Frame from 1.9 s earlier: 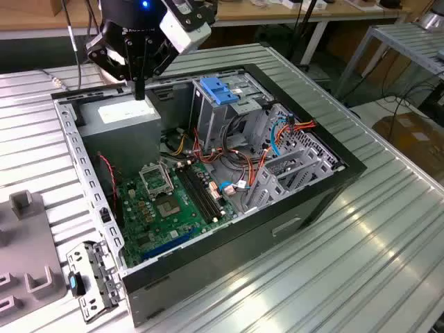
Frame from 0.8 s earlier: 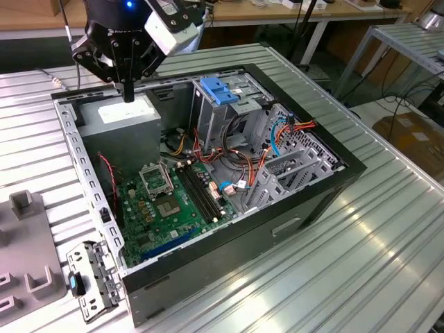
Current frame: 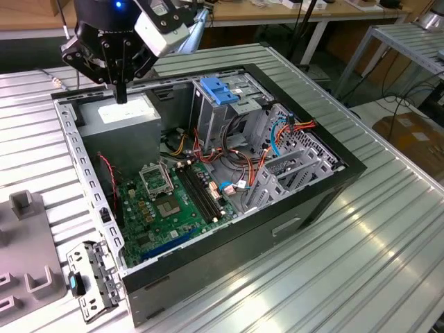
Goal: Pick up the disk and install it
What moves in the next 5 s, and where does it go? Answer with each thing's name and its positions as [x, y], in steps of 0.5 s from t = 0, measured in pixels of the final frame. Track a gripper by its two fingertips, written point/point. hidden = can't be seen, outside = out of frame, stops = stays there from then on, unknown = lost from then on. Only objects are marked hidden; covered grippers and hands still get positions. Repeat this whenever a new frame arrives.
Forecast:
gripper: [123, 102]/[122, 102] [119, 103]/[119, 103] [116, 104]/[116, 104] [111, 105]/[111, 105] [106, 106]/[106, 106] [102, 107]/[102, 107] [97, 108]/[97, 108] [93, 109]/[92, 109] [85, 111]/[85, 112] [85, 112]/[84, 112] [80, 112]/[79, 112]

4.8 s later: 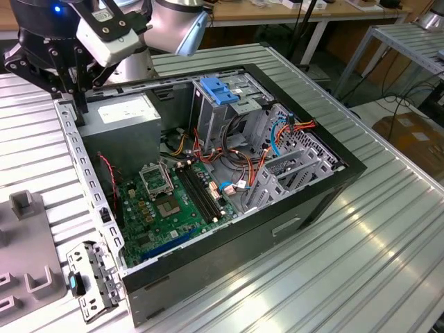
gripper: [83, 112]/[83, 112] [72, 114]/[72, 114] [55, 118]/[54, 118] [39, 123]/[39, 123] [25, 126]/[24, 126] [10, 129]/[10, 129] [3, 131]/[3, 131] outside outside outside outside

